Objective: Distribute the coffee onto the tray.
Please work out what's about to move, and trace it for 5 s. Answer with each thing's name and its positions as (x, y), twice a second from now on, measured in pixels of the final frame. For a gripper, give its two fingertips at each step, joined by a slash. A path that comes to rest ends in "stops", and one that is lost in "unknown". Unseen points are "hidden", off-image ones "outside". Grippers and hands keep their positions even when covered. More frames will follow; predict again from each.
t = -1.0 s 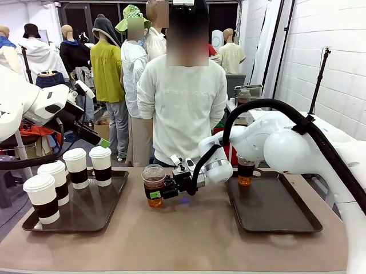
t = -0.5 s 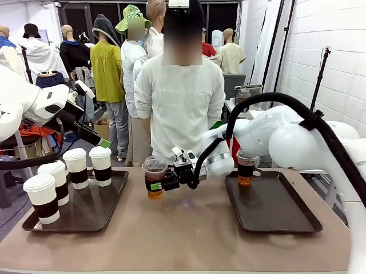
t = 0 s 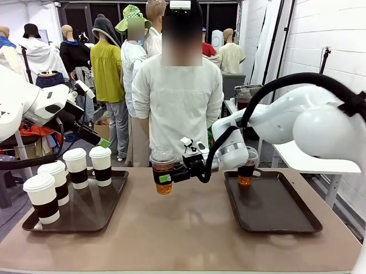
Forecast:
clear plastic cup of iced coffee: (163, 170) (168, 171) (174, 172) (192, 168) (214, 167) (235, 174) (244, 180) (248, 184) (252, 189) stops
robot's right gripper: (157, 174)/(160, 180) (164, 178)/(166, 184) (164, 180)/(166, 186) (186, 169)/(187, 175) (207, 171)/(208, 177) (227, 177)/(228, 184) (236, 182)/(236, 189) (244, 185)/(245, 191) (246, 190)/(246, 197) (246, 191)/(246, 198) (249, 191)/(249, 199)

